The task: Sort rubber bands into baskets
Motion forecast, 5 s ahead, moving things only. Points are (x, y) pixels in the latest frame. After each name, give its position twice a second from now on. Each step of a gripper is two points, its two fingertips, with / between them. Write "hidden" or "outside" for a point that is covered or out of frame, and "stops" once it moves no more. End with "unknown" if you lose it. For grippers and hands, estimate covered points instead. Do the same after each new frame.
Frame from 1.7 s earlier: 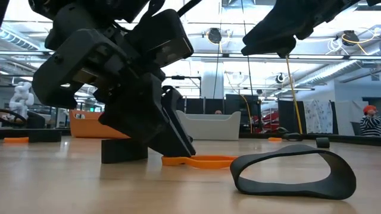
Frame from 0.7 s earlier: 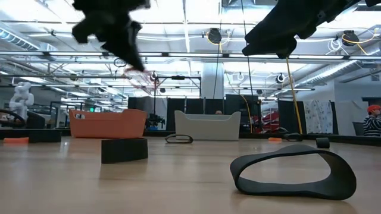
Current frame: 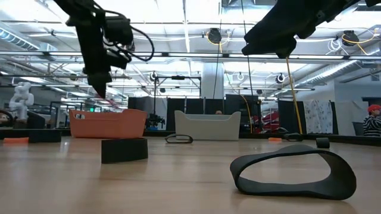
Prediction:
robot's left gripper: (103, 97)/(103, 97) (101, 101)/(102, 102) (98, 99)/(99, 103) (108, 85)/(107, 80) (72, 82)/(63, 76) (6, 124)/outside (20, 137)/(7, 141) (22, 139)/(11, 143) (14, 141)/(14, 141) (36, 101)/(36, 101) (20, 126)/(11, 129)

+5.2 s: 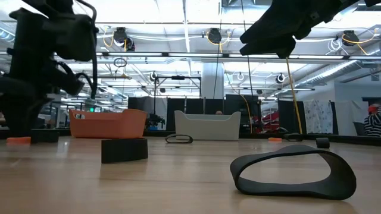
orange rubber band: (18, 140) (18, 140) (33, 133) (100, 105) (137, 89) (135, 87) (120, 101) hidden hidden hidden hidden
orange rubber band: (275, 139) (275, 139) (275, 139) (275, 139) (275, 139) (275, 139) (275, 139) (275, 139) (275, 139) (275, 139) (269, 131)
robot's left gripper: (24, 130)/(15, 134) (18, 142)/(9, 145) (32, 126)/(32, 126) (123, 87)/(123, 87) (141, 83)/(141, 83) (134, 66)/(134, 66) (118, 92)/(118, 92) (114, 111)/(115, 111) (114, 111)/(116, 113) (115, 91)/(119, 92) (130, 66)/(133, 63)
robot's right gripper: (241, 42)/(240, 53) (241, 42)/(240, 53) (241, 42)/(241, 53) (241, 42)/(241, 54) (242, 44)/(241, 55) (234, 60)/(237, 58) (240, 91)/(243, 86) (260, 113)/(263, 111) (269, 120)/(272, 120) (266, 135)/(271, 135) (273, 144)/(275, 143)

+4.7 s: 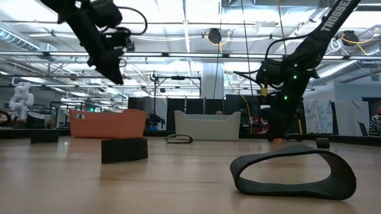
orange rubber band: (275, 139) (265, 126) (255, 113) (245, 97) (236, 82) (227, 77) (214, 77) (172, 82) (129, 98) hidden hidden
robot's left gripper: (118, 83)/(122, 83) (138, 51)/(139, 47) (153, 44)/(151, 38) (203, 53)/(200, 53) (225, 67)/(219, 68) (224, 77)/(222, 77) (220, 73)/(220, 73) (171, 75)/(171, 75) (121, 100)/(121, 100) (111, 106)/(112, 107) (99, 74)/(97, 65)
robot's right gripper: (272, 144)/(276, 142) (272, 141)/(272, 141) (252, 102)/(252, 102) (237, 61)/(237, 61) (233, 64)/(233, 64) (229, 58)/(229, 58) (224, 64)/(223, 68) (222, 73)/(220, 80) (225, 78)/(223, 85) (229, 84)/(226, 90) (227, 85)/(223, 88)

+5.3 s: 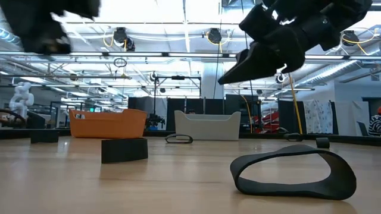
orange rubber band: hidden hidden hidden hidden hidden (99, 62) (109, 85) (108, 108) hidden hidden hidden
robot's left gripper: (24, 52)/(11, 35) outside outside outside outside (74, 58)/(74, 58) (102, 86)/(102, 86) (103, 108)/(103, 109) (100, 109)/(102, 111) (144, 80)/(146, 79) (151, 77)/(151, 77)
robot's right gripper: (223, 82)/(219, 84) (220, 78)/(217, 80) (219, 76)/(215, 78) (219, 77)/(216, 78) (219, 77)/(216, 79) (219, 77)/(216, 79) (220, 79)/(217, 81) (224, 86)/(221, 89) (223, 86)/(221, 89) (204, 87)/(203, 91) (170, 128)/(170, 125)

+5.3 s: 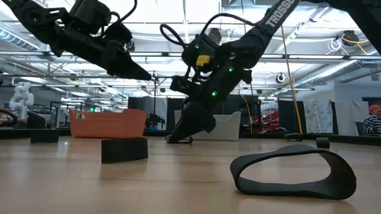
thin black rubber band: (179, 139) (210, 100) (236, 69) hidden hidden hidden hidden hidden hidden hidden hidden
robot's left gripper: (150, 78)/(150, 77) (150, 80)/(150, 78) (150, 80)/(150, 78) (157, 61)/(157, 59) (159, 54)/(160, 53) (159, 55)/(159, 54) (159, 55)/(159, 53) (159, 57)/(159, 56) stops
robot's right gripper: (174, 146)/(174, 141) (186, 127)/(186, 127) (254, 60)/(254, 60) outside outside outside outside outside outside outside outside

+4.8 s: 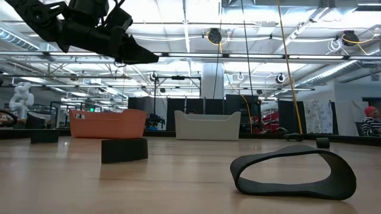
robot's left gripper: (158, 60)/(158, 58) (158, 60)/(158, 58) (156, 65)/(156, 64) (140, 59)/(140, 58) (140, 62)/(139, 61) (140, 62)/(139, 61) (139, 64)/(138, 63) (133, 73)/(132, 73) (128, 80)/(126, 81) (130, 78)/(129, 78) (130, 77)/(129, 77)
robot's right gripper: outside outside outside outside (235, 29)/(230, 51) (183, 41)/(178, 56) (176, 41)/(170, 51) (163, 29)/(158, 44) (142, 77)/(142, 83) (112, 159)/(111, 149) (151, 162)/(150, 160)

